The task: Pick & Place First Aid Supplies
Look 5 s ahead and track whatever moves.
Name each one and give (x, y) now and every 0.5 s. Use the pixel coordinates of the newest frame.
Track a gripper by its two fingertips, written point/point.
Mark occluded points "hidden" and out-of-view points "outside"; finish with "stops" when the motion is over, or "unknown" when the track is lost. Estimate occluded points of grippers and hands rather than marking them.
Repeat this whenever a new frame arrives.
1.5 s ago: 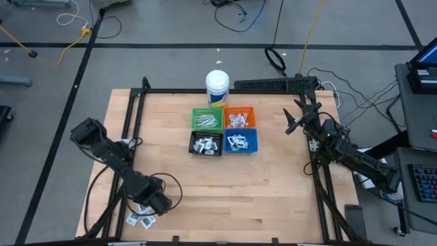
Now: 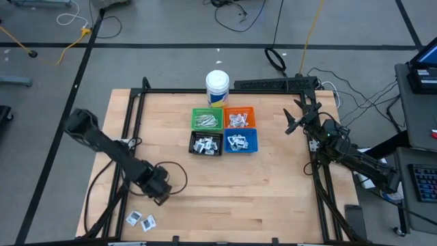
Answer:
robot's left gripper: (153, 193)/(154, 193) (150, 179)/(150, 180) (176, 156)/(176, 156) (195, 142)/(195, 142) (205, 142)/(205, 142) (202, 140)/(206, 146) (197, 139)/(207, 145) (183, 168)/(193, 176) (161, 196)/(168, 207) (149, 212)/(155, 224) (146, 216)/(151, 228)

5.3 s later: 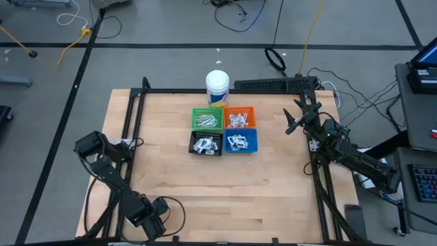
robot's left gripper: (147, 215)/(152, 226) (149, 217)/(152, 222) (154, 213)/(154, 213) (151, 203)/(151, 204) (173, 175)/(173, 175) (177, 147)/(177, 147) (199, 138)/(199, 138) (199, 139)/(200, 142) (197, 135)/(205, 141) (196, 147)/(205, 154) (187, 176)/(196, 185)

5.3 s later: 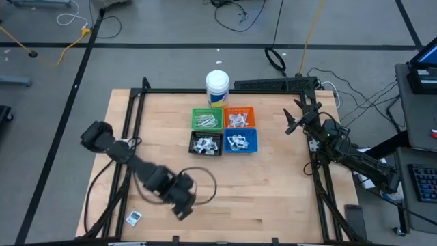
small white wipe packet: (134, 218) hidden hidden hidden hidden hidden hidden hidden hidden hidden (205, 143)
robot's left gripper: (175, 195)/(183, 206) (147, 221)/(155, 232) (132, 220)/(141, 229) (132, 215)/(138, 226) (136, 220)/(138, 224) (152, 209)/(152, 209) (158, 189)/(158, 189) (171, 156)/(171, 156) (185, 141)/(185, 141) (204, 140)/(205, 142) (205, 120)/(211, 132)

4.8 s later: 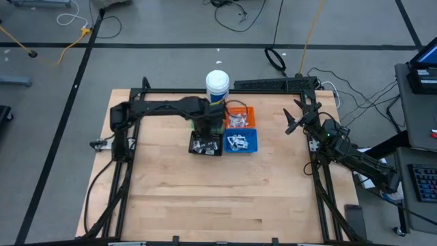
robot's left gripper: (205, 132)/(208, 141) (199, 106)/(207, 120) (184, 100)/(191, 116) (171, 110)/(178, 125) (162, 104)/(171, 118) (156, 102)/(166, 114) stops

